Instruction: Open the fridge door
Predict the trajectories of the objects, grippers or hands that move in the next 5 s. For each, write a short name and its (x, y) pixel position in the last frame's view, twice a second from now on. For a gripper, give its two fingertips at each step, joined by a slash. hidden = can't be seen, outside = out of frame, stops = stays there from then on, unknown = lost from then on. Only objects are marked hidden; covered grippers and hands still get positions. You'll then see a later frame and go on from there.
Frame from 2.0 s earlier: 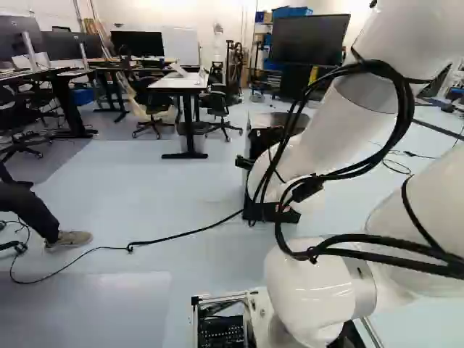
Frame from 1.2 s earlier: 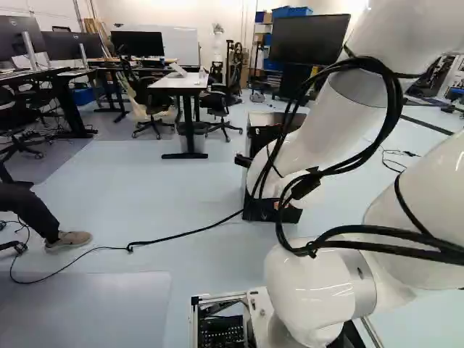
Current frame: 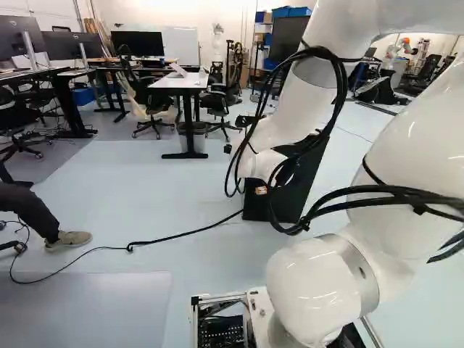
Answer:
robot gripper: (252, 133)/(279, 144) (245, 129)/(268, 143) (238, 125)/(256, 142) (230, 122)/(244, 143) (223, 120)/(231, 144) (213, 120)/(217, 146) (206, 120)/(207, 146) (210, 118)/(211, 144) (213, 116)/(214, 141) (217, 115)/(217, 138) (221, 112)/(221, 135)

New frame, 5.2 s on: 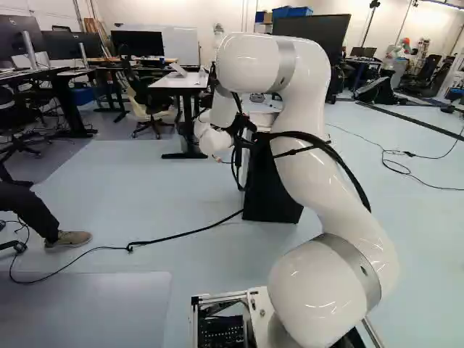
robot gripper: (223, 112)/(223, 134) (226, 110)/(226, 133) (230, 110)/(230, 133) (235, 113)/(234, 134) (240, 117)/(238, 135) (244, 120)/(242, 137) (248, 122)/(246, 138) (253, 125)/(251, 137) (257, 129)/(255, 138) (259, 132)/(257, 139) (261, 134)/(259, 141)

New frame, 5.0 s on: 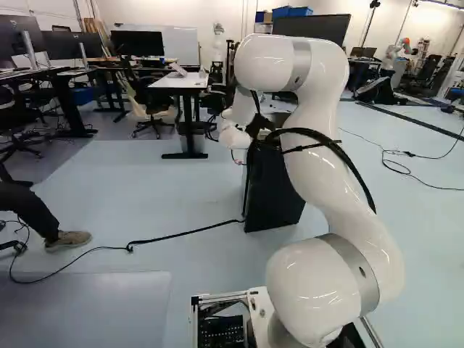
black mini fridge door: (282, 182) (284, 185) (287, 190) (292, 195) (300, 199) (312, 203) (320, 204) (323, 204) (329, 204) (338, 203) (346, 202)
long black cable: (130, 246) (131, 246) (133, 245) (135, 244) (138, 244) (146, 251) (153, 253) (154, 254) (157, 255) (165, 258) (174, 262)
robot gripper: (261, 134)/(259, 141) (267, 137)/(265, 143) (276, 141)/(274, 147) (288, 147)/(286, 154) (302, 154)/(299, 161) (318, 161)/(315, 168) (326, 161)/(323, 169) (330, 160)/(327, 168) (340, 154)/(337, 162) (351, 150)/(348, 158) (360, 146)/(357, 154)

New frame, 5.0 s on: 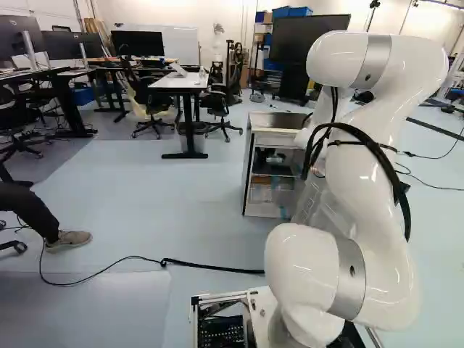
robot gripper: (360, 146)/(357, 154) (366, 144)/(363, 152) (358, 146)/(355, 155) (347, 148)/(344, 159) (340, 149)/(337, 162) (338, 148)/(336, 162) (332, 145)/(332, 160) (322, 143)/(327, 158) (308, 142)/(319, 156) (294, 142)/(312, 155) (284, 144)/(307, 153)

